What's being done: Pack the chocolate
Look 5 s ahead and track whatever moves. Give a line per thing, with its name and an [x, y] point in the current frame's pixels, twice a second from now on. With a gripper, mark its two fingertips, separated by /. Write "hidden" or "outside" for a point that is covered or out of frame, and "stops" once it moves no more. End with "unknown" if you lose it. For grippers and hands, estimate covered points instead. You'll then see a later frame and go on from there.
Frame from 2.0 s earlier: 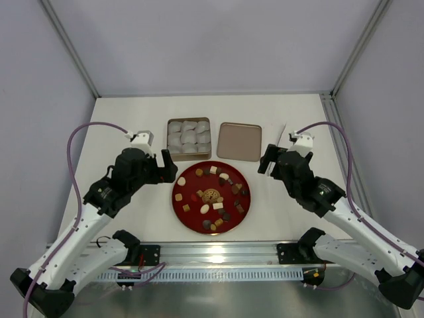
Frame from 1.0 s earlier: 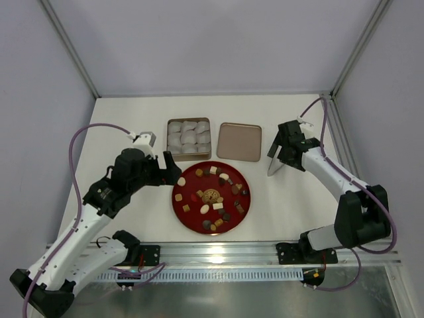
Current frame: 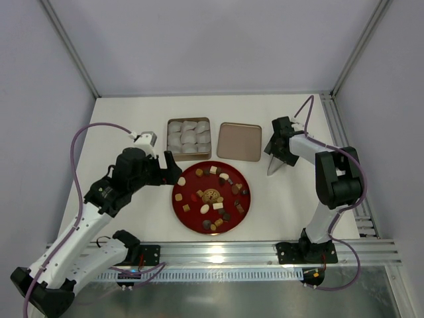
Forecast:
metal tongs: [278, 150] [277, 149] [278, 150] [285, 138] [284, 144] [261, 159] [234, 185] [223, 200] [219, 204] [218, 204] [216, 198]
robot's left gripper: [158, 170]/[181, 170] [159, 170]/[181, 171] [159, 170]/[182, 171] [159, 170]/[182, 171] [159, 170]/[182, 171] [157, 170]/[181, 170] [151, 169]/[175, 169] [147, 169]/[171, 168] stops
robot's right gripper: [271, 154]/[288, 163] [271, 154]/[285, 162] [273, 156]/[284, 161] [279, 147]/[291, 151] [281, 152]/[291, 156] [259, 165]/[268, 165] [233, 191]/[241, 188] [221, 205]/[229, 202] [217, 209]/[225, 205] [218, 209]/[223, 206] [218, 205]/[223, 203]

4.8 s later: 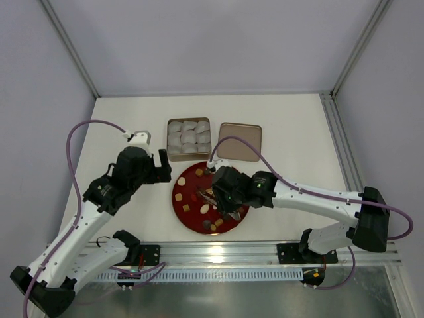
metal tongs: [218, 203] [211, 185] [196, 138] [189, 136] [189, 137] [189, 135] [189, 134] [188, 134] [188, 134] [195, 139] [202, 163]
square caramel chocolate: [200, 193] [190, 169] [184, 126] [178, 125] [178, 126] [178, 125] [177, 122] hidden hidden hidden [179, 127]
robot's left gripper: [145, 169]/[170, 168] [142, 167]/[167, 167] [137, 162]/[163, 160] [136, 163]/[162, 161] [136, 164]/[162, 163] stops
robot's right gripper: [219, 208]/[224, 206] [213, 192]/[218, 189] [197, 143]/[202, 142] [188, 142]/[193, 141] [188, 143]/[192, 142] [186, 141]/[191, 139] [185, 140]/[189, 139] [184, 140]/[190, 138] [184, 140]/[190, 138] [188, 133]/[195, 131] [204, 175]/[211, 172]

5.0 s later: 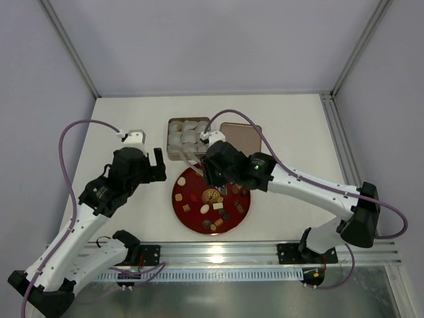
metal tongs: [202, 169] [202, 187] [200, 194] [199, 195] [198, 195] [202, 195] [206, 191] [208, 156] [199, 137] stops
white oval chocolate: [182, 182] [182, 182] [182, 182] [182, 181] [182, 180] [184, 181] [188, 176] [191, 138] [187, 124] stops
robot's right gripper: [205, 178]/[212, 175] [205, 200]/[213, 196] [201, 202]/[210, 198] [200, 204]/[209, 199] [200, 203]/[206, 200] [203, 202]/[208, 199] [209, 201]/[215, 198] [208, 162]/[214, 160] [200, 142]/[206, 140] stops

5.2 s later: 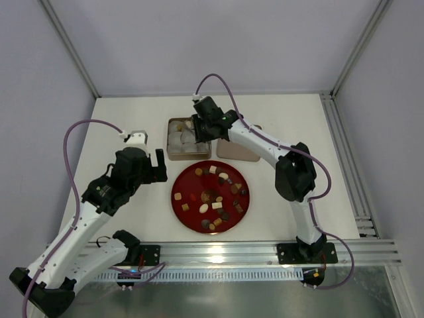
metal tongs: [197, 134] [197, 134] [214, 144] [232, 179] [237, 193] [236, 194] [235, 195] [234, 196] [232, 192] [225, 176] [214, 141]
dark brown chocolate: [221, 181] [221, 181] [221, 181] [221, 181] [221, 181] [221, 181] [221, 180] [221, 179] [219, 176] [208, 159] [202, 128]
robot's right gripper: [197, 140]/[204, 138] [197, 139]/[204, 137] [214, 153]/[222, 151] [234, 192]/[242, 190] [238, 201]/[246, 199] [235, 202]/[243, 200] [234, 203]/[241, 201] [233, 202]/[239, 201] [234, 199]/[239, 198] [226, 180]/[231, 179] [214, 144]/[218, 143]

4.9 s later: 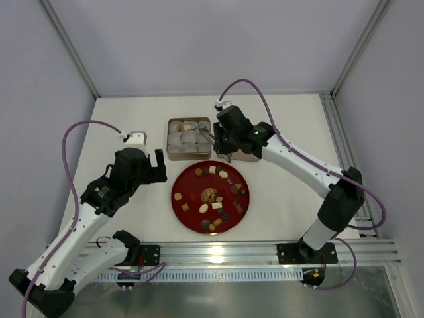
metal tongs: [215, 142] [211, 136] [210, 134] [211, 135] [212, 135] [215, 140] [220, 162] [219, 182] [217, 184] stops
robot's right gripper: [216, 149]/[221, 148] [208, 139]/[213, 138] [211, 141]/[215, 139] [211, 141]/[217, 140] [209, 139]/[216, 137] [210, 138]/[217, 137] [221, 169]/[228, 166] [219, 189]/[227, 185] [217, 190]/[224, 186] [215, 189]/[222, 185] [213, 189]/[220, 184]

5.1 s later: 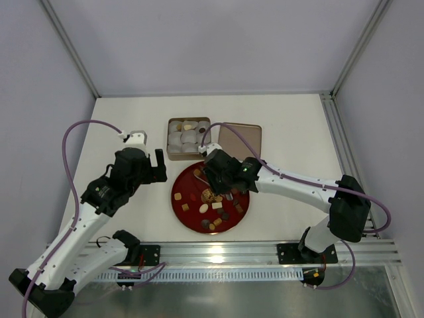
metal tongs: [214, 184] [211, 185] [212, 186] [216, 186] [216, 184] [205, 162] [195, 146] [188, 144] [187, 144] [189, 140] [193, 137]
round caramel chocolate: [197, 172] [195, 173] [196, 172] [200, 173] [200, 171] [189, 149] [181, 135] [175, 134] [175, 138] [177, 141] [177, 142]
robot's right gripper: [212, 189]/[220, 185] [211, 191]/[218, 187] [212, 191]/[218, 188] [216, 188]/[221, 185] [217, 190]/[222, 187] [206, 175]/[211, 173] [196, 151]/[201, 149] [188, 150]/[193, 148] [187, 152]/[193, 150] [188, 148]/[195, 146] [210, 153]/[218, 151]

